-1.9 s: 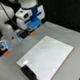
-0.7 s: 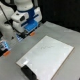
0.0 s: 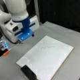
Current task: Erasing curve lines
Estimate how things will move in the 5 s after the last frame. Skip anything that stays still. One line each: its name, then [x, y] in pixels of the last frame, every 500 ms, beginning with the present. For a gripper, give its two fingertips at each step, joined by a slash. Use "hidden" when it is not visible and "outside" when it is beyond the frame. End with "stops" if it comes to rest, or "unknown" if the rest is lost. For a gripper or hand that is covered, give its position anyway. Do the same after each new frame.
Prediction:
gripper: [22, 43]/[33, 37] [20, 46]/[31, 40] [17, 52]/[28, 46] [18, 58]/[29, 51] [20, 63]/[31, 56] [20, 67]/[31, 61] [21, 70]/[32, 63] [21, 72]/[31, 65] [21, 74]/[31, 67] [22, 75]/[32, 67] [23, 76]/[32, 68]

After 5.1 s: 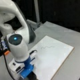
black whiteboard eraser: [29, 73] [29, 73] [29, 73] [29, 73] [29, 73] [28, 69] [30, 63] [32, 56] [33, 49] [36, 49] [38, 49]
gripper: [23, 76]/[32, 68] [24, 77]/[33, 68] [24, 77]/[32, 69] [24, 76]/[32, 69] [26, 75]/[31, 70] [24, 71]/[30, 66] [24, 63]/[30, 59] [27, 54]/[33, 51] [30, 49]/[36, 46] [34, 47]/[40, 45] [37, 47]/[42, 44]

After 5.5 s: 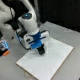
black whiteboard eraser: [40, 49] [40, 48] [40, 47] [40, 48] [39, 48] [40, 48] [43, 48] [46, 48] [48, 48] [50, 47] [52, 47]
gripper: [38, 48]/[43, 46] [37, 47]/[43, 45] [37, 46]/[43, 44] [37, 47]/[42, 45] [36, 48]/[41, 46] [38, 48]/[43, 46] [41, 48]/[46, 46] [43, 48]/[48, 46] [46, 47]/[51, 45] [48, 47]/[53, 45] [49, 46]/[54, 44]

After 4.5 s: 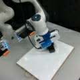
black whiteboard eraser: [50, 47] [52, 47] [53, 46] [56, 47] [57, 46] [58, 46] [58, 46] [55, 48] [49, 50] [43, 52] [36, 56]
gripper: [48, 47]/[53, 45] [49, 46]/[54, 44] [51, 46]/[56, 44] [54, 46]/[60, 45] [55, 46]/[60, 44] [56, 45]/[61, 44] [56, 45]/[61, 44] [52, 47]/[58, 46] [48, 48]/[54, 47] [40, 50]/[46, 48] [33, 56]/[38, 53]

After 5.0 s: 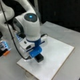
black whiteboard eraser: [36, 56] [29, 62] [28, 67] [28, 69] [29, 71] [29, 73] stops
gripper: [33, 56]/[38, 53] [25, 62]/[30, 58] [24, 67]/[30, 62] [26, 73]/[31, 67] [27, 75]/[31, 70] [26, 76]/[31, 70] [26, 76]/[31, 70] [25, 77]/[32, 68] [23, 72]/[32, 64] [25, 63]/[34, 56] [32, 55]/[41, 48]

